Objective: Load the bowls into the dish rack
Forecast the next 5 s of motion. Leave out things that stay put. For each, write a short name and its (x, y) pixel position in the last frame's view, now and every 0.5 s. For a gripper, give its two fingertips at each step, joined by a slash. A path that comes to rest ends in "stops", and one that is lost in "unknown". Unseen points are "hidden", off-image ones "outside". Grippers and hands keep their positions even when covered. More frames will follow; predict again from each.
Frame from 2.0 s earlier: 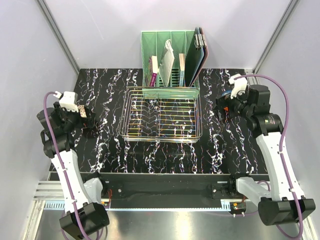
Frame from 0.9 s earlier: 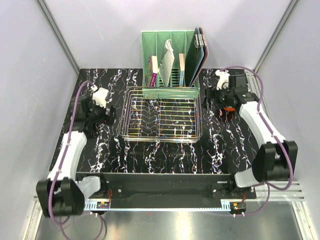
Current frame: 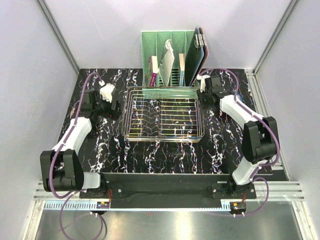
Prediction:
blue and white floral bowl: (230, 99) (230, 99) (230, 99) hidden (230, 99) (230, 99) (230, 99) (230, 99) (232, 95) (233, 90) (215, 92)
robot's left gripper: (107, 106)/(121, 112) (110, 107)/(124, 113) (114, 107)/(127, 114) (113, 105)/(126, 113) (109, 101)/(124, 110) (109, 104)/(123, 112) (109, 104)/(123, 113) (109, 104)/(123, 113) (109, 105)/(124, 113) (111, 102)/(126, 111) (125, 100)/(137, 109)
robot's right gripper: (201, 107)/(205, 106) (205, 106)/(208, 105) (207, 106)/(211, 105) (210, 97)/(222, 93) (231, 100)/(243, 100) (237, 100)/(247, 101) (237, 103)/(244, 104) (241, 100)/(241, 100) (242, 98)/(242, 98) (247, 90)/(247, 90) (231, 85)/(231, 85)

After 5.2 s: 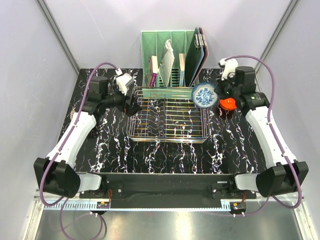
blue and white floral bowl: (205, 95) (183, 106) (173, 107) (170, 108) (169, 108) (167, 107) (165, 108) (158, 109) (152, 107) (154, 110) (155, 109)
robot's left gripper: (130, 98)/(142, 108) (144, 93)/(155, 104) (149, 95)/(160, 106) (154, 96)/(164, 106) (157, 100)/(163, 107) (161, 103)/(162, 104) (160, 103)/(160, 103) (156, 106)/(156, 106) (152, 102)/(152, 102) stops
robot's right gripper: (216, 89)/(216, 89) (192, 98)/(192, 98) (181, 99)/(181, 99) (178, 100)/(178, 100) (177, 100)/(177, 100) (177, 100)/(177, 100) (171, 100)/(177, 95) (166, 102)/(178, 92) (168, 104)/(174, 100) (167, 108)/(169, 108) (166, 107)/(166, 109)

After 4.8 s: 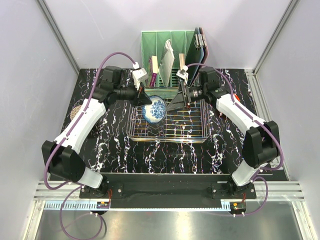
blue and white floral bowl: (154, 109) (155, 109) (157, 109) (158, 109) (157, 110) (160, 111) (169, 103) (169, 100) (163, 99) (158, 100) (157, 101)
robot's left gripper: (152, 102)/(152, 102) (154, 101)/(154, 101) (154, 101)/(154, 101) (155, 101)/(155, 101) (154, 99)/(156, 102) (136, 88)/(147, 98) (106, 99)/(120, 106) (94, 108)/(109, 114) (92, 114)/(107, 118) (91, 116)/(105, 120) (90, 117)/(104, 121)
robot's right gripper: (167, 109)/(168, 111) (166, 103)/(165, 106) (165, 105)/(165, 108) (164, 107)/(164, 109) (164, 107)/(164, 109) (163, 110)/(165, 112) (167, 100)/(176, 93) (173, 101)/(180, 89) (165, 103)/(169, 90) (160, 105)/(162, 92) (157, 106)/(159, 93)

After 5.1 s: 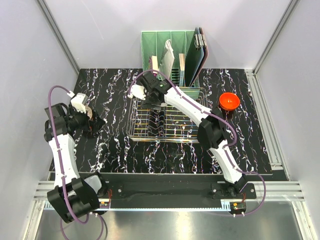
orange bowl: (229, 101) (229, 101) (229, 101) (229, 101) (229, 101) (227, 101) (226, 98) (200, 87) (180, 100) (172, 102) (173, 102)
robot's left gripper: (90, 118)/(104, 121) (90, 119)/(104, 122) (90, 119)/(105, 123) (108, 110)/(121, 120) (111, 110)/(124, 120) (112, 110)/(125, 120) (114, 110)/(127, 120) (130, 93)/(143, 104) (147, 86)/(159, 97) (155, 90)/(167, 101) (158, 91)/(168, 100)
robot's right gripper: (157, 106)/(159, 94) (156, 108)/(158, 92) (158, 100)/(162, 83) (217, 79)/(233, 70) (236, 97)/(251, 96) (230, 104)/(237, 105) (234, 102)/(234, 102) (208, 81)/(208, 81) (185, 97)/(185, 97) (180, 96)/(180, 96) (182, 97)/(182, 97)

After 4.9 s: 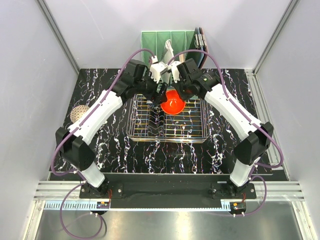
orange bowl: (173, 103) (173, 102) (169, 99) (167, 98) (165, 99) (160, 98) (159, 100) (162, 102) stops
robot's left gripper: (157, 91)/(167, 100) (157, 91)/(168, 101) (152, 88)/(165, 97) (154, 91)/(161, 94) (160, 92)/(160, 92) (156, 93)/(156, 94) (158, 93)/(158, 94) (161, 96)/(162, 97) (164, 96)/(165, 97) (162, 93)/(163, 94) (162, 93)/(162, 93)
robot's right gripper: (181, 97)/(181, 97) (182, 96)/(182, 96) (178, 94)/(178, 94) (176, 95)/(176, 95) (175, 93)/(176, 93) (176, 87)/(191, 81) (173, 95)/(178, 95) (172, 97)/(174, 100) (169, 99)/(170, 102) (168, 102)/(168, 105) (169, 101)/(169, 104)

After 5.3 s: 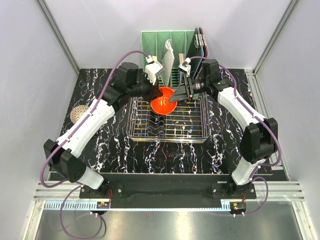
orange bowl: (164, 101) (164, 100) (165, 99) (170, 95) (171, 99) hidden hidden hidden (155, 119) stops
robot's left gripper: (162, 93)/(162, 93) (159, 89)/(166, 96) (150, 83)/(163, 94) (102, 75)/(121, 80) (78, 106)/(98, 107) (62, 117)/(81, 114) (62, 121)/(80, 117) (62, 122)/(80, 118) (67, 123)/(84, 119) (69, 120)/(83, 116) (73, 116)/(81, 115)
robot's right gripper: (169, 101)/(169, 103) (169, 100)/(170, 103) (169, 100)/(171, 102) (170, 97)/(179, 93) (171, 105)/(178, 93) (163, 118)/(165, 105) (159, 121)/(159, 108) (158, 125)/(157, 109) (155, 124)/(156, 106) (150, 115)/(155, 96) (151, 117)/(156, 99)

